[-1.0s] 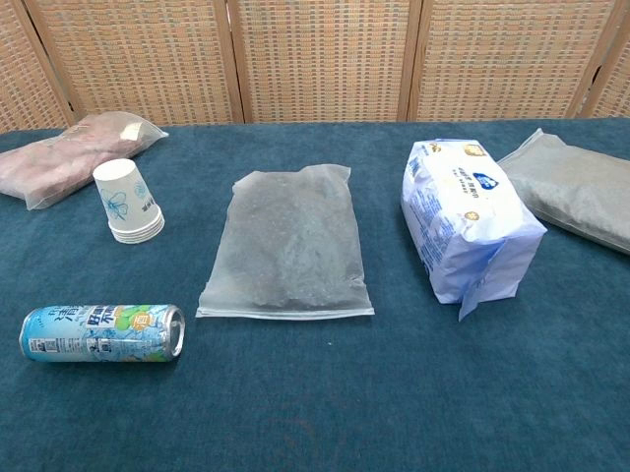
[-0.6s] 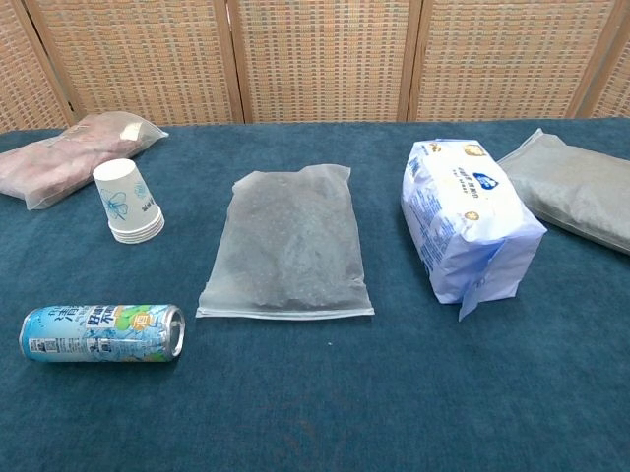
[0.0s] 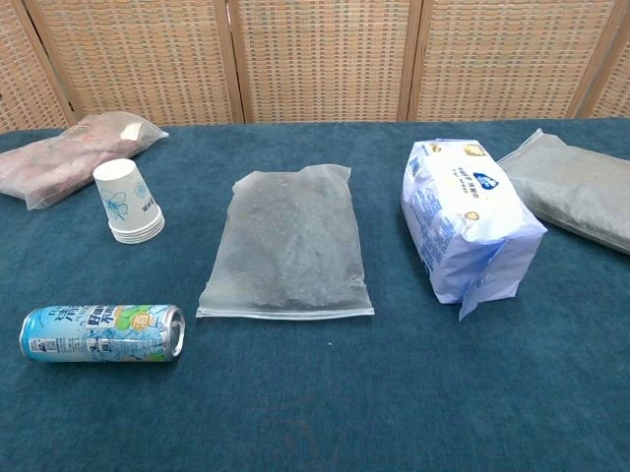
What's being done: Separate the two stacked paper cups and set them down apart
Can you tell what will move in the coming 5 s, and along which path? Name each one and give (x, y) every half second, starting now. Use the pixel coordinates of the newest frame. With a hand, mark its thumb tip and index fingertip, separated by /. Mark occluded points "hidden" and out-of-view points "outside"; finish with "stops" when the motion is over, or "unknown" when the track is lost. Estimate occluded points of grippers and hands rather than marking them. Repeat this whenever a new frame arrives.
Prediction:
white paper cup with blue flowers: (126, 197) (126, 197) (126, 197) (124, 191) (128, 153) (177, 76) (270, 54) (354, 63) (375, 74) (376, 76) (371, 79)
nested paper cups with green flowers: (129, 204) (129, 204) (129, 204) (128, 198) (135, 159) (191, 81) (288, 54) (372, 64) (394, 75) (396, 77) (391, 79)
left robot hand: outside (73, 206)/(108, 128) (112, 201)/(134, 154) (112, 198)/(126, 159) (115, 158)/(122, 119) (159, 77)/(155, 48) (248, 51)/(248, 54) (332, 57)/(328, 60) (357, 67)/(350, 69) (359, 71)/(352, 72) (354, 73)/(348, 75)
right robot hand: outside outside outside outside outside outside outside (592, 74)/(556, 2) (507, 65)/(475, 6) (449, 76)/(423, 28) (430, 62)/(410, 26)

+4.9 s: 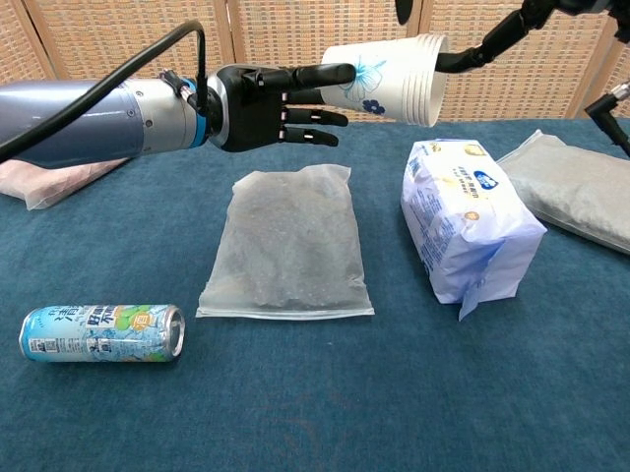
white paper cup with blue flowers: (372, 79) (368, 79) (370, 79) (373, 81) (372, 81) (326, 87) (228, 90) (120, 143) (112, 216) (112, 223) (112, 223)
nested paper cups with green flowers: (392, 80) (387, 79) (388, 80) (391, 79) (391, 80) (422, 81) (458, 107) (452, 173) (408, 254) (384, 224) (385, 224)
left robot hand: (355, 73)/(349, 75) (352, 74)/(346, 75) (354, 76)/(348, 77) (356, 80)/(349, 81) (356, 80)/(349, 81) (307, 88)/(302, 86) (207, 90)/(208, 80) (98, 143)/(117, 103) (78, 202)/(115, 138) (28, 172)/(51, 83) outside
right robot hand: (429, 62)/(403, 24) (430, 62)/(430, 35) (427, 56)/(424, 37) (427, 49)/(420, 37) (427, 51)/(421, 39) (462, 46)/(456, 35) (501, 73)/(495, 64) (490, 138)/(468, 124) (457, 205)/(364, 156) (530, 127)/(472, 0) outside

